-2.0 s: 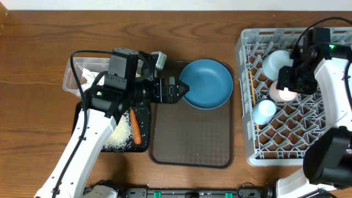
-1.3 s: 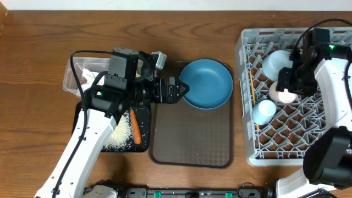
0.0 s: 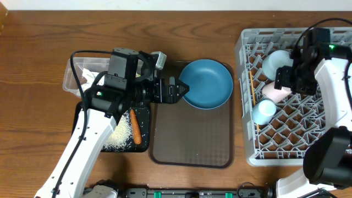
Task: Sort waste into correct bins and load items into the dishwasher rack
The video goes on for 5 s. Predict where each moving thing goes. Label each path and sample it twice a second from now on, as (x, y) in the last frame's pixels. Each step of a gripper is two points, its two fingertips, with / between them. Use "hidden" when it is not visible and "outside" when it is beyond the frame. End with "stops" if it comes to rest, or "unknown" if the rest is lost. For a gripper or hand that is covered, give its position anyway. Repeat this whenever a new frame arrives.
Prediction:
robot's right gripper: (275, 86)/(297, 90) (280, 85)/(303, 91) (272, 83)/(295, 89) (273, 83)/(287, 87) (268, 86)/(273, 88) (270, 88)/(276, 90) (278, 85)/(279, 86) (278, 86)/(279, 86) (279, 88)/(280, 88) (281, 77)/(283, 77) (236, 78)/(242, 78)

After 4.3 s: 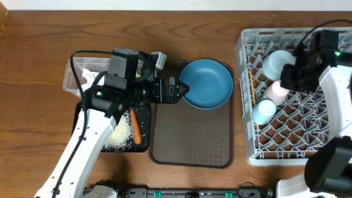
dark blue plate: (206, 84) (206, 84) (206, 84) (206, 84) (206, 84) (206, 84) (206, 84) (207, 84) (208, 83) (201, 78) (228, 68)
robot's left gripper: (169, 86)/(190, 89) (169, 86)/(190, 89) (169, 86)/(190, 89) (161, 75)/(184, 78) (104, 75)/(130, 66) stops
robot's right gripper: (283, 83)/(284, 83) (258, 76)/(261, 76) (215, 86)/(223, 84) (199, 91)/(209, 88) (181, 97)/(197, 89) (182, 98)/(195, 92) (180, 96)/(192, 91) (181, 99)/(191, 95) (182, 92)/(184, 92) (173, 88)/(174, 87) (193, 68)/(193, 68)

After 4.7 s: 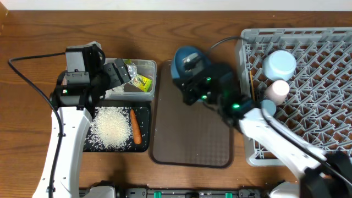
dark blue plate: (195, 74) (256, 63) (318, 54) (334, 59) (338, 57) (333, 52) (326, 52) (321, 57) (325, 63) (328, 67) (322, 65)
robot's right gripper: (174, 80)/(174, 80) (228, 56)/(228, 56) (318, 53)/(318, 53) (340, 55)/(340, 55) (350, 48)/(350, 48) (335, 39)/(335, 39) (329, 41)/(329, 41) (321, 51)/(321, 51) (329, 57)/(329, 57) (335, 66)/(334, 67) outside

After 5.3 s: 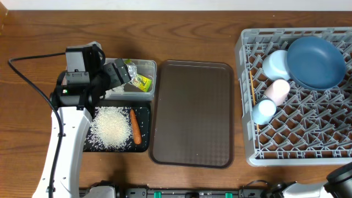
dark blue plate: (316, 63) (316, 63) (316, 63) (316, 63) (316, 63) (316, 63) (319, 63) (324, 61) (330, 60) (334, 65) (336, 74)
robot's right gripper: outside (340, 47)/(340, 47) (318, 29)/(317, 28) (326, 12)/(324, 17) (269, 36)/(281, 37) (271, 48)/(288, 48) (279, 55)/(292, 55) (286, 57)/(286, 57) (309, 43)/(309, 43) (340, 49)/(340, 49) (343, 61)/(343, 61)

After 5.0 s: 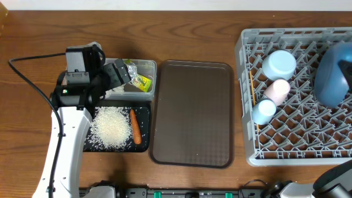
dark blue plate: (336, 75) (337, 73) (323, 65) (326, 68) (340, 86) (347, 101) (343, 107) (341, 111) (341, 112) stops
robot's right gripper: (342, 62)/(341, 62) (339, 62)/(339, 62) (324, 56)/(324, 56) (330, 60)/(330, 60) outside outside outside/(348, 130) outside/(338, 126) outside outside/(350, 129) outside/(347, 119)

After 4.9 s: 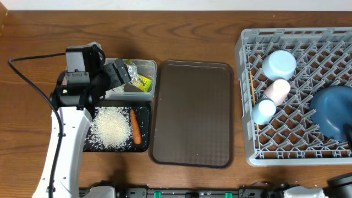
robot's right gripper: outside/(349, 124) (298, 74)/(319, 83) (260, 79)/(290, 77) (261, 79)/(292, 77) (261, 79)/(292, 77) (271, 83)/(307, 79) (283, 104)/(326, 97) (273, 136)/(314, 126) (263, 122)/(300, 113) (260, 110)/(296, 103) (257, 109)/(290, 105)

